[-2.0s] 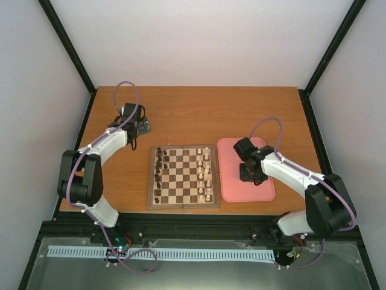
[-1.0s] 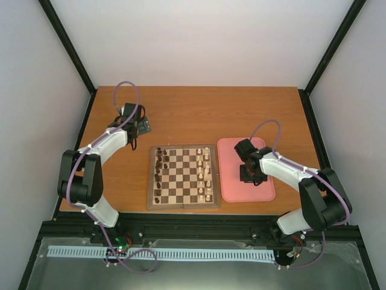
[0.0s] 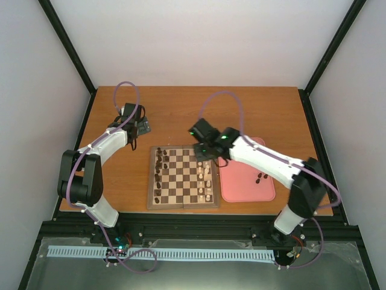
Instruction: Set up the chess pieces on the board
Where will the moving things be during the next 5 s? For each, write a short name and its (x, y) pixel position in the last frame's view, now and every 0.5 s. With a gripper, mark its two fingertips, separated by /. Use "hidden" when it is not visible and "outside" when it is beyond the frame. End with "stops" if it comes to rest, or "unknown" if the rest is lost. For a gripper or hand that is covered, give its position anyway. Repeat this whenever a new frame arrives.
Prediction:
robot's right gripper: (202, 152)/(204, 152) (171, 167)/(172, 167) (163, 169)/(165, 168) (163, 171)/(165, 171) (165, 172)/(167, 171) (163, 174)/(168, 171) (175, 162)/(184, 157) (248, 161)/(257, 161) (260, 164)/(268, 166) (262, 165)/(270, 167) (264, 165)/(266, 166)

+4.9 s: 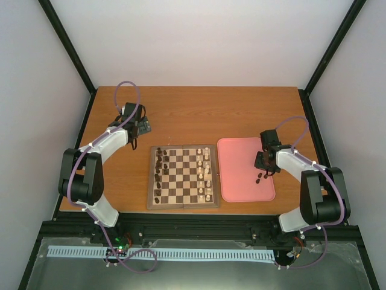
robot's right gripper: (265, 165)/(266, 166) (255, 156)/(257, 156) (188, 154)/(190, 153) (170, 171)/(171, 170) (164, 176)/(165, 176) (163, 178)/(164, 177) (164, 178)/(165, 177) (163, 178)/(166, 176) (164, 174)/(172, 169) (197, 163)/(206, 159) (253, 173)/(263, 175)

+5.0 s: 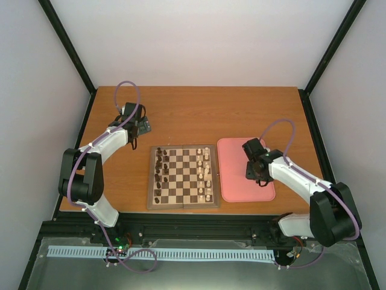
robot's right gripper: (254, 174)/(264, 175) (255, 172)/(264, 174) (256, 172)/(264, 173) (259, 170)/(261, 171) (220, 149)/(222, 149) (179, 174)/(181, 173) (168, 180)/(169, 179) stops

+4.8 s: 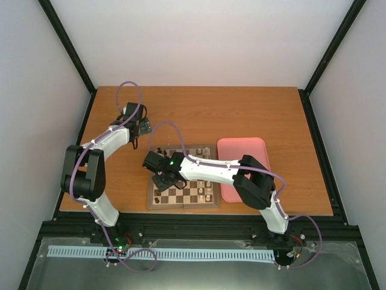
robot's right gripper: (164, 182)/(166, 181) (166, 179)/(168, 178) (167, 179)/(169, 178) (169, 180)/(170, 179) (171, 180)/(173, 179) (163, 187)/(165, 186) (162, 188)/(164, 187) (162, 190)/(164, 189) (163, 191)/(164, 190) (162, 192)/(166, 189) (163, 190)/(168, 187)

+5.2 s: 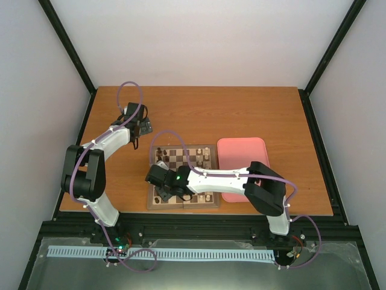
robot's right gripper: (163, 189)/(169, 185) (164, 183)/(171, 178) (165, 179)/(172, 175) (164, 179)/(171, 174) (163, 181)/(169, 176) (164, 179)/(171, 174) (165, 178)/(171, 173) (164, 180)/(171, 175) (164, 188)/(169, 184) (164, 190)/(169, 186) (165, 192)/(169, 189)

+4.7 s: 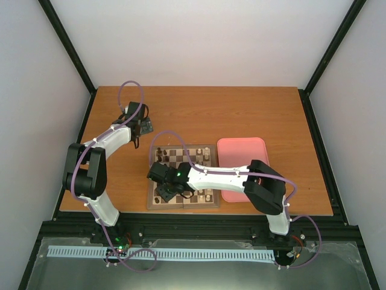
robot's right gripper: (164, 192)/(169, 188) (165, 190)/(167, 189) (165, 185)/(167, 184) (165, 183)/(166, 182) (164, 184)/(168, 181) (164, 184)/(170, 178) (191, 169)/(203, 163) (247, 171)/(259, 171) (252, 178)/(262, 179) (254, 179)/(262, 180) (258, 178)/(260, 179)

